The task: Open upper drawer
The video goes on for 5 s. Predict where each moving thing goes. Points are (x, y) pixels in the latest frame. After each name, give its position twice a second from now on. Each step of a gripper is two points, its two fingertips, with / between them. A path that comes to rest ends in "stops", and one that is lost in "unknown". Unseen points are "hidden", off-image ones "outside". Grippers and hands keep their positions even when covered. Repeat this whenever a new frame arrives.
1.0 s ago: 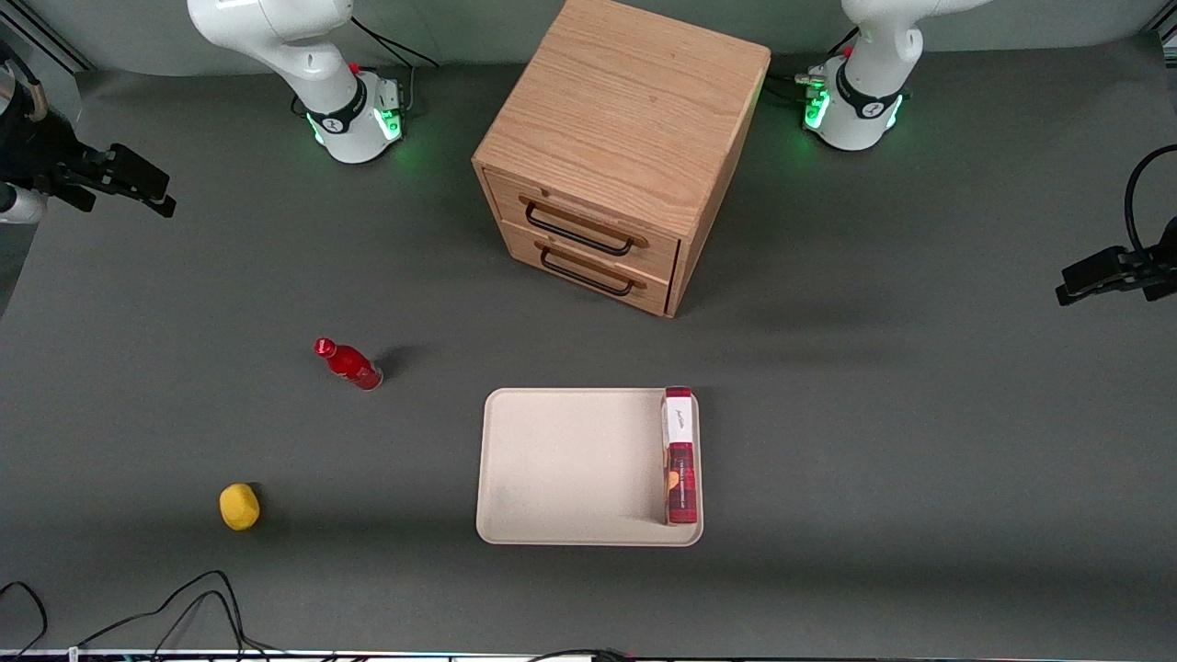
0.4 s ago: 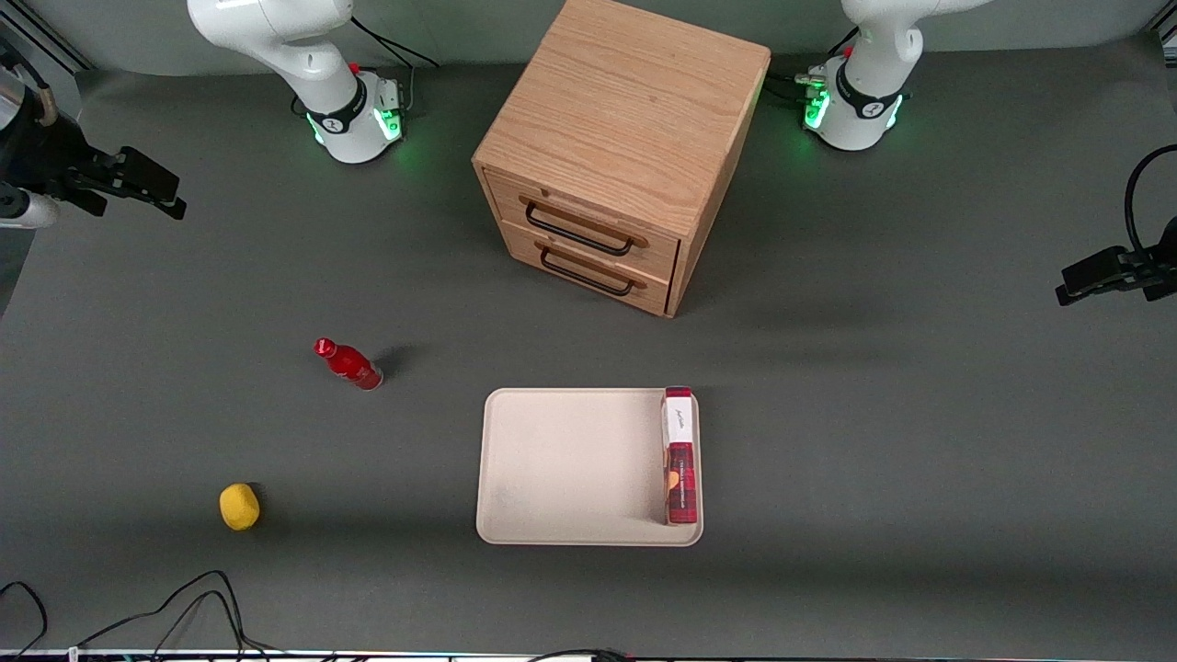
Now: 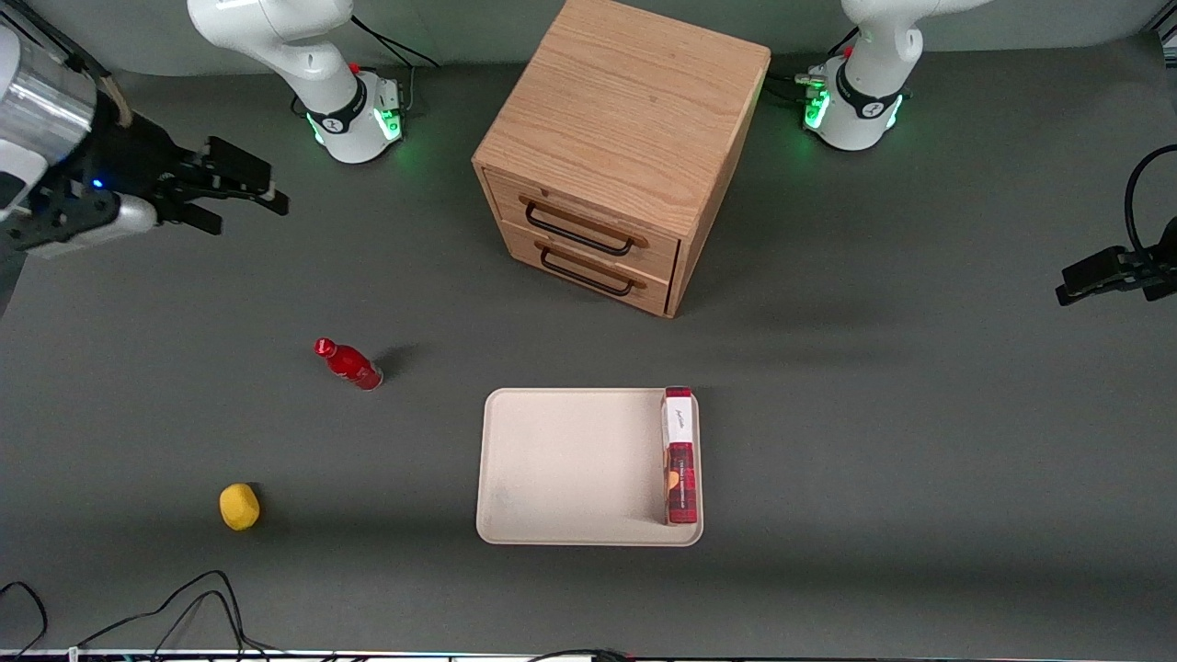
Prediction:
upper wooden drawer with black handle: (611, 156) (611, 156) (611, 156) (611, 156) (611, 156) (609, 160) (604, 171) (596, 187) (586, 207) (578, 224) (572, 238)
gripper: (228, 228)/(289, 208) (398, 259)/(445, 211) (502, 278)/(538, 233) (533, 268)/(566, 222) (542, 271)/(575, 226) (545, 273)/(578, 228) (541, 282)/(574, 238) (534, 310)/(567, 268) (520, 329)/(554, 287) (515, 350)/(549, 308) (506, 364)/(541, 322)

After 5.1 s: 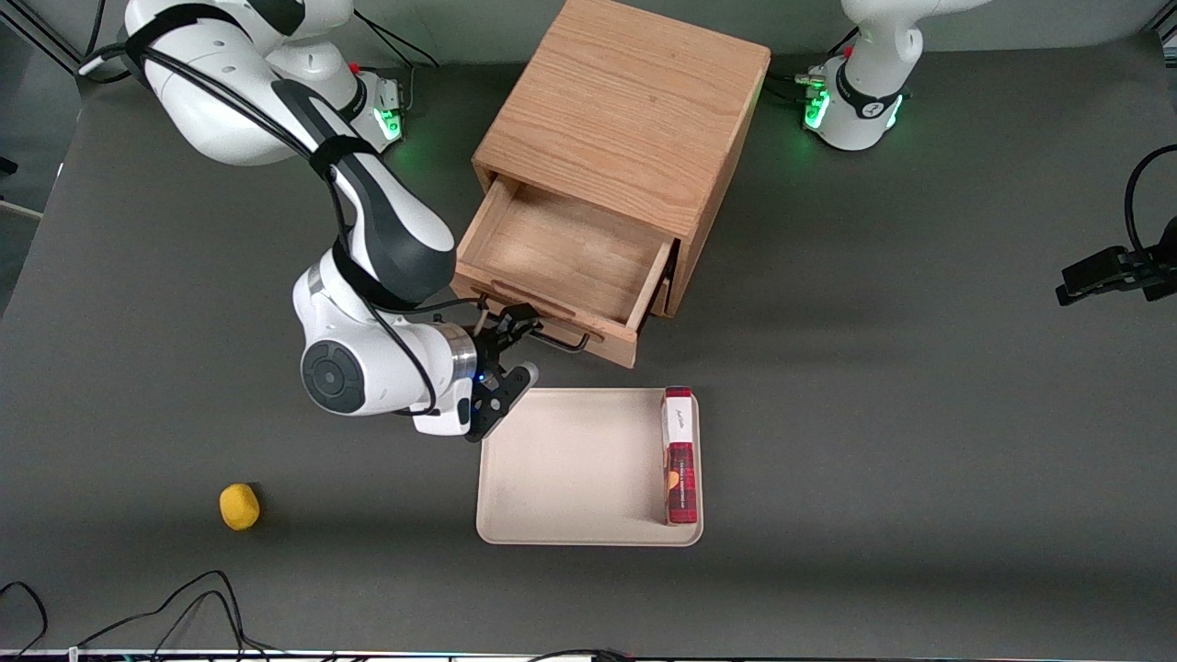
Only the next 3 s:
upper wooden drawer with black handle: (570, 241) (563, 253) (557, 266) (551, 281) stops
gripper: (504, 367)/(538, 325) (493, 382)/(527, 339) (488, 397)/(522, 354) (476, 415)/(511, 371) (471, 422)/(505, 377) (431, 394)/(469, 340) (236, 316)/(303, 276)

